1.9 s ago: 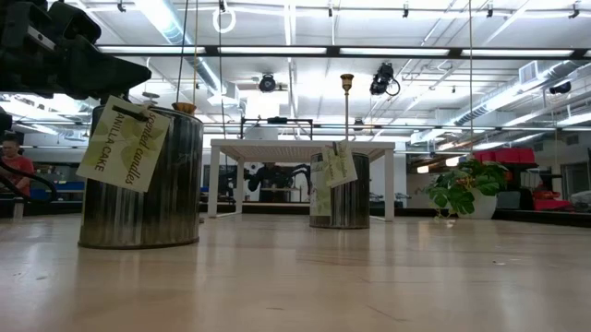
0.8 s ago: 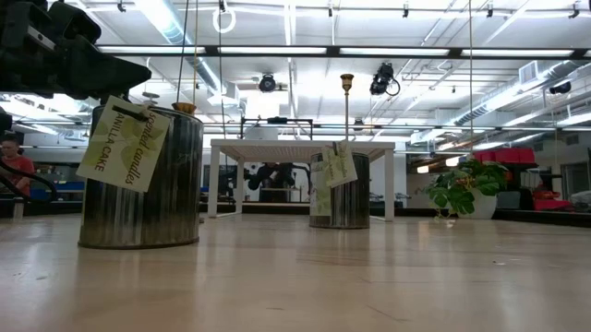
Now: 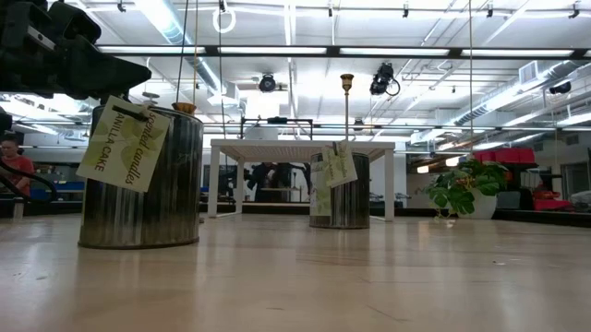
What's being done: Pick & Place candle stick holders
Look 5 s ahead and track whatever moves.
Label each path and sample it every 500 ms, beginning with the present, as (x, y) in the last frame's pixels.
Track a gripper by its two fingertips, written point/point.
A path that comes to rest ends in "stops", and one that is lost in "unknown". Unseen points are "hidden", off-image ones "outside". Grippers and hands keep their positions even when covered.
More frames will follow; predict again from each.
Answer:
robot's right gripper: outside outside outside outside outside outside outside outside outside outside outside/(555, 48)

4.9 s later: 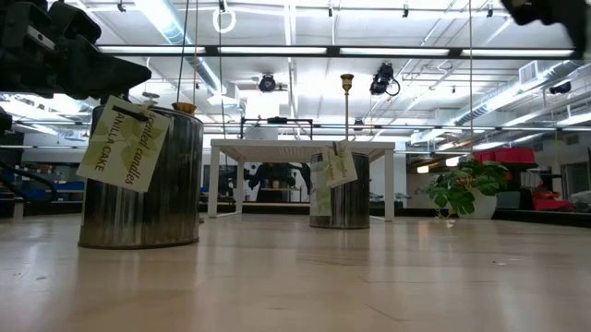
silver candle tin with tag: hidden (509, 48) (466, 65) (423, 83) (388, 91) (371, 98) (363, 106) (359, 113) (357, 118) stops
robot's right gripper: outside/(589, 49) outside/(459, 42) (445, 38)/(406, 72) (402, 57)/(385, 85) (384, 65)/(379, 91) (359, 73)/(364, 92) (350, 87)/(360, 99) (346, 99)/(357, 109) (343, 101)/(356, 110) (343, 100)/(354, 110) (346, 82)/(357, 93)

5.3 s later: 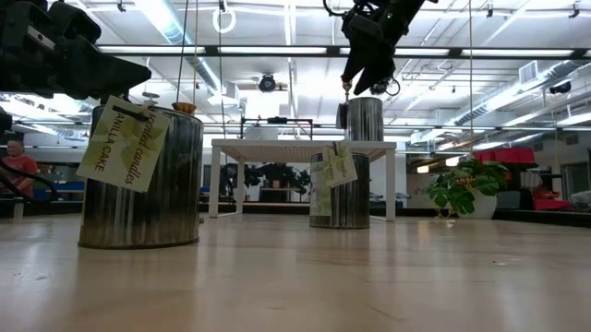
brass candlestick holder: (347, 111) (347, 111) (347, 111) (347, 111) (347, 111) (347, 111) (349, 111) (349, 111) (349, 111) (346, 107) (340, 97)
robot's right gripper: (343, 80)/(354, 93) (344, 70)/(359, 81) (351, 76)/(366, 83) (346, 99)/(361, 103) (337, 108)/(351, 113) (337, 110)/(348, 115) (341, 113)/(349, 116) (341, 112)/(345, 114) (340, 111)/(343, 112) (341, 110)/(341, 111) (333, 98)/(333, 99)

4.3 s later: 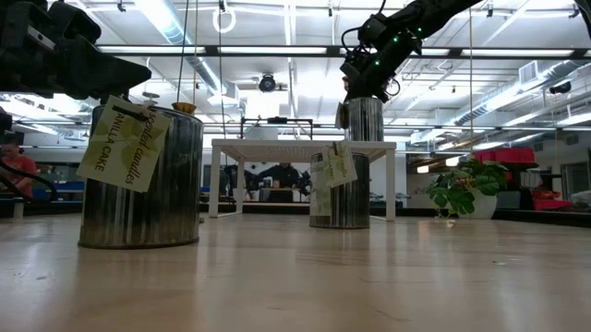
brass candlestick holder: (348, 111) (342, 101) (336, 91) (326, 80) (314, 72) (297, 77) (289, 87) (287, 98) (289, 100) (287, 104) (287, 107)
robot's right gripper: (341, 110)/(341, 111) (337, 107)/(337, 107) (329, 81)/(330, 82) (323, 71)/(323, 72) (309, 58)/(310, 58) (289, 60)/(289, 61) (280, 74)/(280, 74) (279, 88)/(279, 89) (280, 91)/(280, 91) (278, 94)/(278, 95) (279, 101)/(279, 101)

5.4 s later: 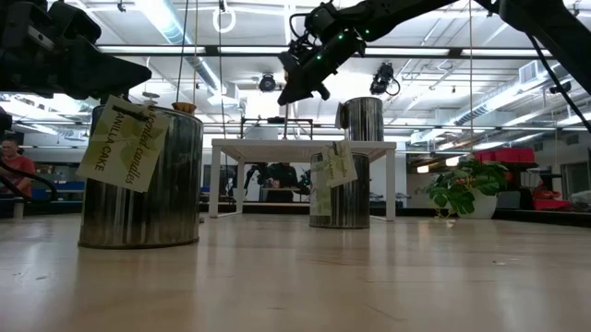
robot's right gripper: (278, 99)/(279, 100) (280, 100)/(280, 101) (279, 100)/(281, 101) (279, 100)/(283, 102) (276, 98)/(286, 104) (284, 96)/(297, 104) (302, 84)/(313, 92) (323, 91)/(327, 96) (341, 93)/(341, 93) (350, 95)/(350, 95) (356, 100)/(356, 100)

